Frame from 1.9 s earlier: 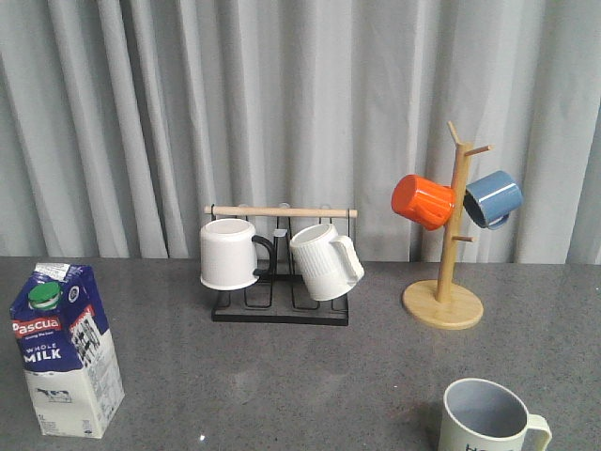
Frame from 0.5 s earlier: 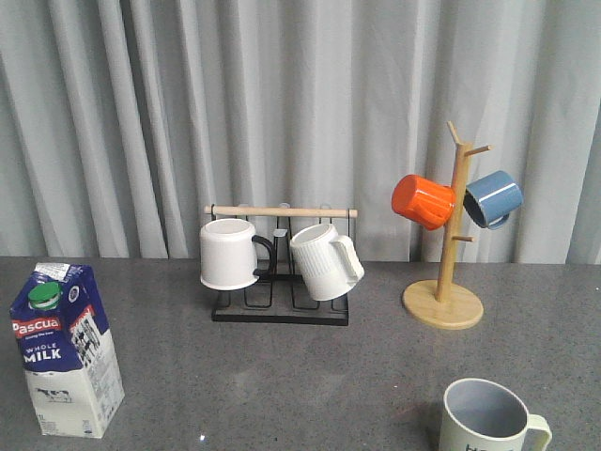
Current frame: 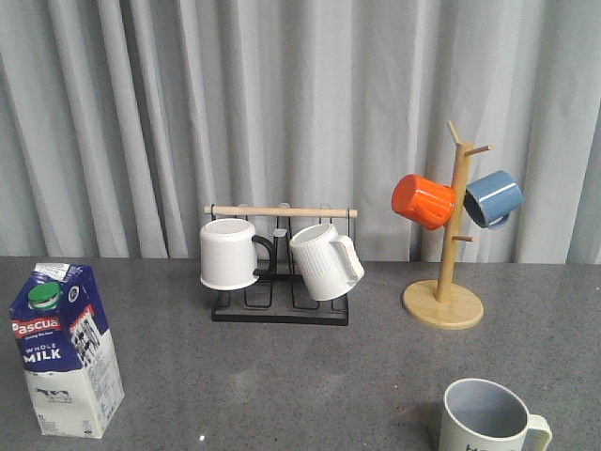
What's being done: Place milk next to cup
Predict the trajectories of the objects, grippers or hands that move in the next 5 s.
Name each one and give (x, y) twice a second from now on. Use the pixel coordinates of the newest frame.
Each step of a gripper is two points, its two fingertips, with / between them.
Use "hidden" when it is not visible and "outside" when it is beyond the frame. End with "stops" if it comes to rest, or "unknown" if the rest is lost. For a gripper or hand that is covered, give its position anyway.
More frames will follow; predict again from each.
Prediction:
white HOME mug: (489, 429) (489, 429) (489, 429) (489, 429) (489, 429) (489, 429) (489, 429) (486, 427) (448, 399) (371, 356) (340, 392)
robot's right gripper: outside outside outside outside outside outside outside (518, 445)/(554, 444) (503, 432)/(505, 432) (386, 361)/(389, 360) (361, 412)/(369, 409)

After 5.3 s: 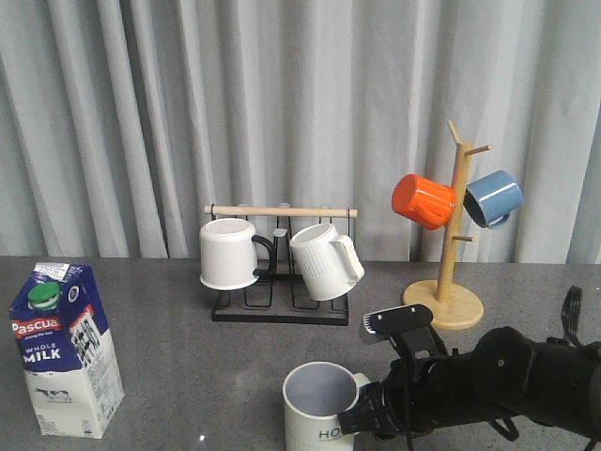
blue and white milk carton: (68, 351) (68, 351) (68, 351) (68, 351) (68, 351) (68, 351) (68, 351) (68, 351) (112, 351) (164, 351) (199, 370)
robot's left gripper: outside outside outside outside outside outside/(34, 233) (22, 300)/(75, 299) (41, 319)/(72, 319) (64, 293)/(92, 290) (142, 285)/(166, 284) (176, 336)/(201, 340)
robot's right gripper: (353, 417)/(374, 410) (368, 424)/(392, 413) outside outside stops

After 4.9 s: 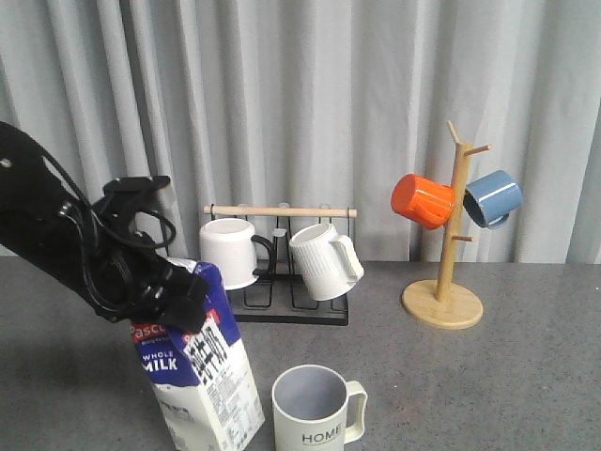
blue and white milk carton: (198, 362) (201, 389) (200, 391) (203, 394) stops
robot's left gripper: (174, 323)/(199, 326) (184, 354)/(209, 359) (177, 355)/(216, 364) (157, 317)/(203, 328) (1, 221)/(13, 226) outside outside outside outside outside outside

